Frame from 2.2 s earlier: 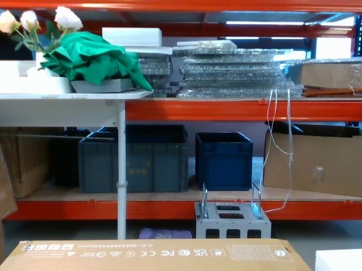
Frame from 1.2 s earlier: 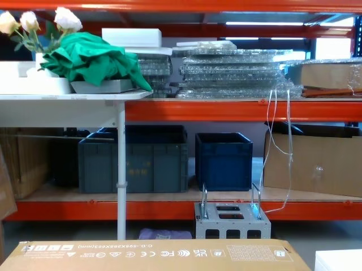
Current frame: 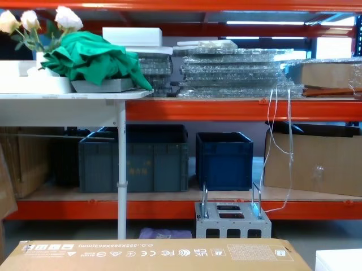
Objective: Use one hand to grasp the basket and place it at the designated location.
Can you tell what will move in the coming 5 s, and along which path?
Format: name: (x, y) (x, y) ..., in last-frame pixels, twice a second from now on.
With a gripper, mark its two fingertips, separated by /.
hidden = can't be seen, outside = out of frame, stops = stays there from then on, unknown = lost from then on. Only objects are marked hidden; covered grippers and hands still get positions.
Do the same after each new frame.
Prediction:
clear plastic basket with red handle: hidden hidden (338, 189) (328, 193) (320, 201) (312, 207) (303, 208) (294, 205) (283, 205) (271, 207) (256, 212)
black robot gripper: outside outside outside outside outside outside outside outside outside (335, 172)/(343, 184) (316, 187)/(326, 199)

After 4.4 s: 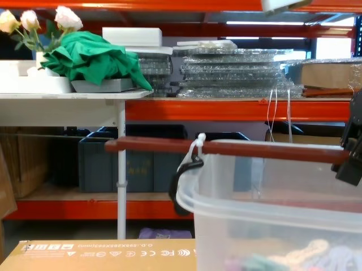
clear plastic basket with red handle: (274, 205) (259, 211) (243, 216) (235, 224) (229, 232) (227, 245) (233, 255) (238, 258) (241, 259) (244, 261) (249, 261)
black robot gripper: (338, 169)/(347, 181) (320, 184)/(330, 196) (301, 198)/(313, 211) (290, 215)/(300, 230) (280, 233)/(287, 249) (284, 260)/(289, 270) (293, 270)/(300, 270) (298, 270)/(311, 270) (297, 270)/(322, 270) (295, 270)/(332, 270) (293, 261)/(336, 270)

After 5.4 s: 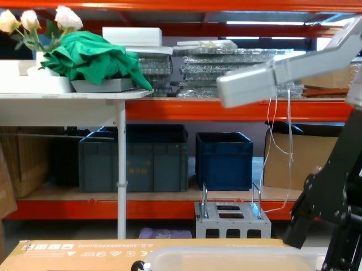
black robot gripper: (292, 244)/(328, 270) (298, 211)/(325, 250) (305, 183)/(330, 215) (308, 164)/(333, 190) (306, 167)/(331, 193) (304, 174)/(330, 203) (301, 204)/(332, 239) (301, 224)/(335, 251) (301, 243)/(339, 262) (301, 260)/(343, 270) (303, 264)/(346, 270)

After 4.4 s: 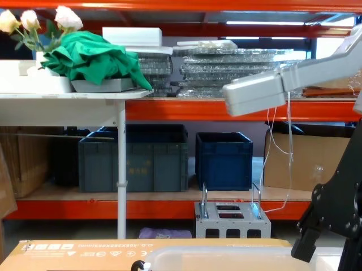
clear plastic basket with red handle: (249, 261) (249, 261) (249, 261) (249, 261) (249, 261) (249, 261) (242, 259) (240, 258) (240, 254) (245, 244) (253, 233)
black robot gripper: (300, 259)/(342, 270) (303, 263)/(345, 270) (305, 268)/(349, 270) (306, 270)/(349, 270) (304, 270)/(345, 270) (306, 270)/(333, 270) (310, 270)/(322, 270) (310, 270)/(319, 270) (308, 260)/(315, 270) (307, 236)/(313, 247) (309, 208)/(313, 217)

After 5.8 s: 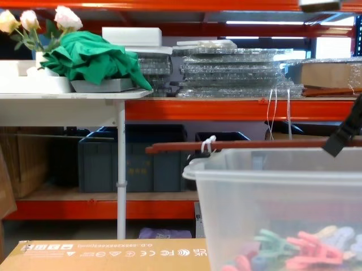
clear plastic basket with red handle: (275, 207) (288, 200) (302, 193) (318, 185) (328, 181) (338, 177) (351, 158) (359, 133) hidden hidden hidden
black robot gripper: (329, 149)/(330, 154) (342, 133)/(344, 138) (350, 123)/(352, 128) outside outside outside outside outside outside outside outside

